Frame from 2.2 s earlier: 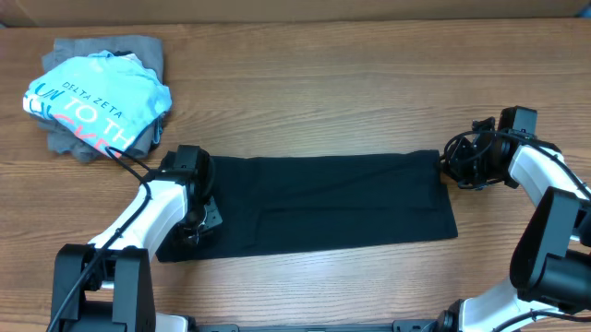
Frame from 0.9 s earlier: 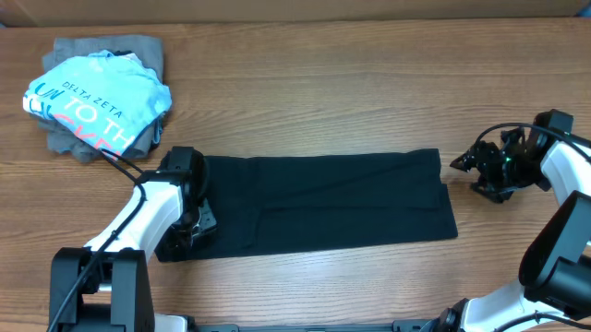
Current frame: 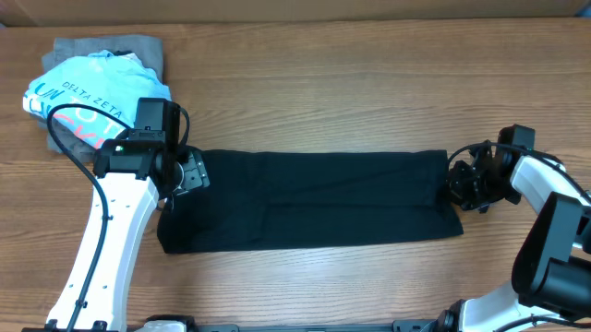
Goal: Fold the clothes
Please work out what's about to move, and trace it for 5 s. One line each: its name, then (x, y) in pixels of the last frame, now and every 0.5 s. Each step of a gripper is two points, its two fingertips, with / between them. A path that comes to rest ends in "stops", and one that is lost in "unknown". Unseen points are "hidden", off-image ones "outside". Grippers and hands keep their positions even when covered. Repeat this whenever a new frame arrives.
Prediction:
black shirt: (308, 199) (325, 193) (314, 193) (301, 194) (295, 195) stops
robot's left gripper: (159, 191)/(195, 178) (156, 192)/(191, 180) (156, 192)/(191, 181) (156, 192)/(191, 181) (156, 193)/(191, 182) (155, 194)/(192, 181) (155, 193)/(192, 181) (156, 195)/(197, 181) (173, 199)/(206, 188) (187, 214)/(228, 200) (192, 218)/(228, 211)
robot's right gripper: (439, 193)/(439, 193) (464, 166)/(464, 166) (415, 155)/(415, 155) (354, 165)/(355, 165) (311, 188)/(320, 189) (326, 175)/(353, 181) (338, 209)/(342, 209) (325, 193)/(334, 194) (305, 165)/(321, 167) (302, 177)/(319, 178) (303, 177)/(320, 179)

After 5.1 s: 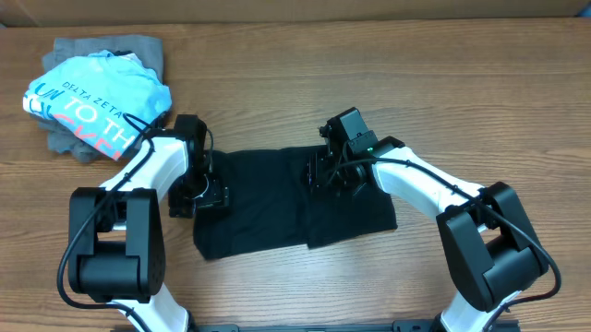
black shirt: (295, 197) (293, 197) (302, 198) (310, 200) (310, 202) (308, 213) (274, 218) (257, 217) (283, 221) (310, 228) (310, 229)
robot's left gripper: (193, 218)/(226, 211) (200, 213)/(226, 210) (231, 201)/(259, 196) (216, 210)/(248, 198) (226, 207)/(246, 200) (246, 216)/(246, 216) (196, 233)/(196, 233) (213, 191)/(213, 190) (281, 194)/(281, 194) (309, 210)/(309, 210) (305, 209)/(305, 209)
robot's right gripper: (303, 177)/(320, 179) (306, 178)/(323, 180) (335, 179)/(352, 185) (341, 178)/(359, 185) (341, 176)/(359, 183) (341, 176)/(359, 183) (343, 176)/(361, 183) (348, 165)/(366, 173) (373, 157)/(391, 167) (375, 167)/(393, 179) (366, 197)/(381, 205)

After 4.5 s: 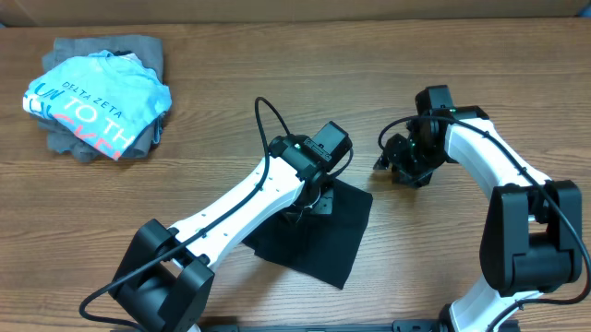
black shirt: (312, 229) (310, 229) (314, 231) (316, 231) (315, 227) (315, 225) (319, 222) (333, 216) stops
robot's left gripper: (308, 210)/(308, 210) (306, 208)/(306, 208) (318, 209)/(321, 209) (333, 215)/(341, 216) (301, 206)/(324, 207) (270, 184)/(298, 185) (268, 189)/(298, 190) (272, 196)/(303, 196) (269, 201)/(298, 202) (227, 178)/(254, 174) (225, 173)/(255, 170)
robot's right gripper: (375, 170)/(393, 181) (363, 198)/(378, 206) (360, 199)/(366, 202) (360, 196)/(367, 200) (367, 177)/(386, 187) (342, 177)/(364, 185) (355, 183)/(355, 183) (388, 180)/(400, 184) (354, 206)/(375, 212) (328, 245)/(357, 248) (332, 250)/(332, 250)

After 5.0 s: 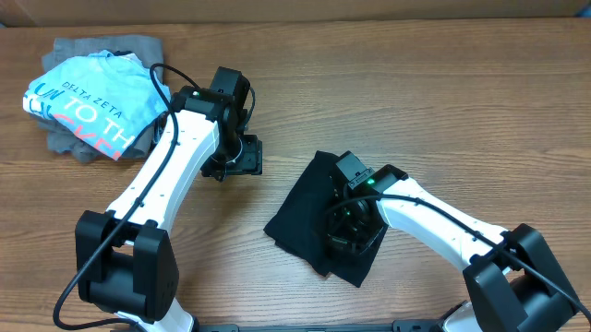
black shirt: (331, 217) (350, 217) (366, 216) (373, 214) (374, 214) (378, 215) (381, 217) (388, 220) (398, 224) (401, 215) (408, 192)
robot's left gripper: (225, 173)/(255, 170) (224, 171)/(256, 170) (224, 171)/(257, 170) (226, 171)/(257, 170) (306, 168)/(314, 171) (322, 192)/(332, 196) (322, 191)/(334, 195) (322, 192)/(334, 196) (320, 194)/(346, 202) (328, 195)/(340, 197) (322, 193)/(338, 196)
robot's right gripper: (332, 250)/(332, 250) (375, 243)/(375, 243) (404, 229)/(407, 230) (412, 207)/(436, 217) (386, 184)/(404, 190) (411, 197)/(427, 205) (398, 204)/(414, 211) (409, 230)/(409, 230) (406, 201)/(423, 210) (396, 248)/(403, 254) (424, 196)/(429, 203)

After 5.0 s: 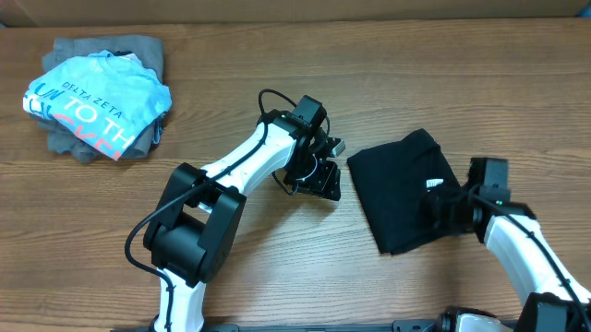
black shirt: (408, 192) (408, 192) (406, 197) (416, 206) (416, 206) (400, 210) (392, 208) (395, 207) (398, 210) (400, 214) (401, 217)
robot's left gripper: (322, 193)/(338, 196) (326, 183)/(343, 186) (328, 157)/(349, 163) (343, 156)/(367, 168) (358, 183)/(369, 188) (320, 203)/(329, 204) (317, 165)/(348, 175) (338, 180)/(367, 190) (360, 199)/(384, 207) (360, 201)/(392, 207) (368, 202)/(391, 205)
robot's right gripper: (424, 196)/(429, 203) (403, 197)/(411, 204) (391, 229)/(400, 240) (424, 206)/(440, 220) (429, 187)/(452, 207) (430, 192)/(454, 213) (427, 222)/(432, 227) (433, 221)/(438, 227) stops

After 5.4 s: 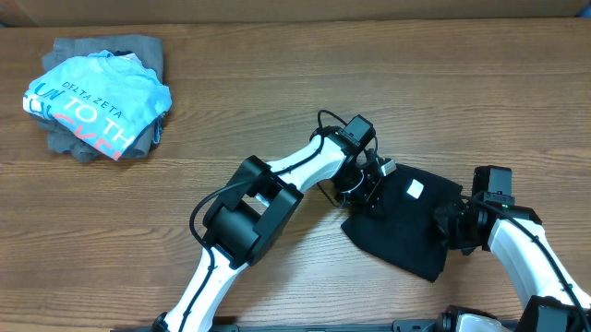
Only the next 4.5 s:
black shirt: (403, 220) (317, 146) (225, 84) (129, 69) (109, 86) (108, 89) (105, 91) stops
robot's left gripper: (381, 216)/(383, 217) (315, 176)/(317, 176) (222, 64)/(225, 64) (96, 68)/(99, 67) (33, 118)/(70, 87) (61, 86)/(61, 86) (85, 109)/(95, 102) (67, 102)/(135, 93) (120, 154)/(193, 158) (120, 151)/(192, 150)
robot's right gripper: (433, 224)/(439, 230) (444, 187)/(456, 199) (444, 187)/(457, 199) (444, 191)/(457, 203) (443, 191)/(456, 204) (442, 189)/(457, 203) (442, 186)/(457, 200) (442, 140)/(464, 145) (427, 147)/(463, 145) (374, 157)/(406, 151)

